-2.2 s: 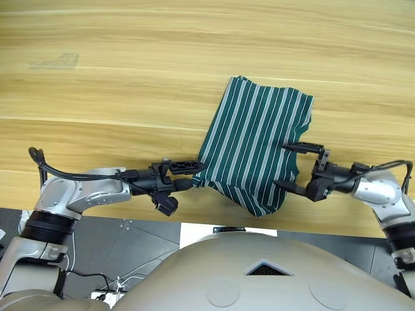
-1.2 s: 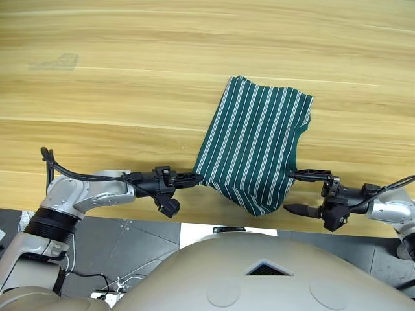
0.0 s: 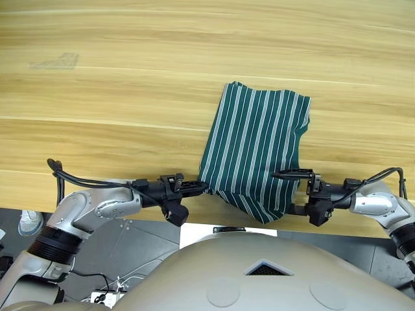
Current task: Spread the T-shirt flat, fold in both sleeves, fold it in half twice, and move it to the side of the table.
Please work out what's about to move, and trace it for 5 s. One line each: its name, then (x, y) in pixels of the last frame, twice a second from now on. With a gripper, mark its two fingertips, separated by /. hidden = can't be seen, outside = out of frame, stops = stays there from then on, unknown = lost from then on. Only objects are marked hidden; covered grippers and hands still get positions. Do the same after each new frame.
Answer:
green striped T-shirt: (255, 149) (255, 149) (254, 147) (252, 145) (248, 142) (244, 139) (248, 135) (249, 129) stops
left gripper: (209, 185)/(206, 190) (210, 186)/(207, 190) (208, 187)/(206, 191) (205, 175)/(204, 179) (201, 145)/(200, 148) (196, 114)/(196, 118) (196, 102)/(200, 115) (163, 47)/(190, 70) (179, 74)/(200, 98) (195, 100)/(211, 127) (203, 114)/(216, 141)
right gripper: (270, 174)/(272, 207) (273, 186)/(273, 200) (277, 186)/(278, 195) (282, 174)/(281, 182) (283, 150)/(283, 159) (285, 126)/(284, 135) (285, 106)/(285, 118) (307, 58)/(285, 78) (293, 78)/(278, 100) (280, 97)/(271, 122) (274, 87)/(267, 115)

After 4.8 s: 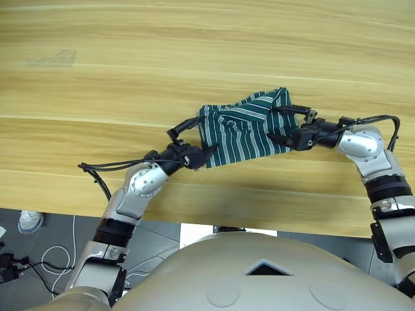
green striped T-shirt: (249, 129) (250, 124) (250, 121) (250, 119) (248, 113) (247, 108) (247, 108) (246, 109) (255, 103) (351, 109) (388, 116)
left gripper: (204, 117)/(217, 144) (201, 109)/(215, 136) (200, 104)/(214, 131) (201, 105)/(215, 131) (202, 104)/(216, 130) (204, 102)/(218, 129) (196, 88)/(218, 118) (146, 34)/(190, 62) (135, 27)/(182, 51) (96, 31)/(147, 43) (90, 34)/(143, 42)
right gripper: (272, 109)/(267, 135) (277, 53)/(268, 85) (265, 56)/(259, 91) (256, 80)/(255, 121) (263, 49)/(259, 97) (265, 31)/(254, 77) (267, 42)/(251, 88) (243, 44)/(231, 93) (248, 41)/(239, 84) (366, 80)/(357, 107) outside

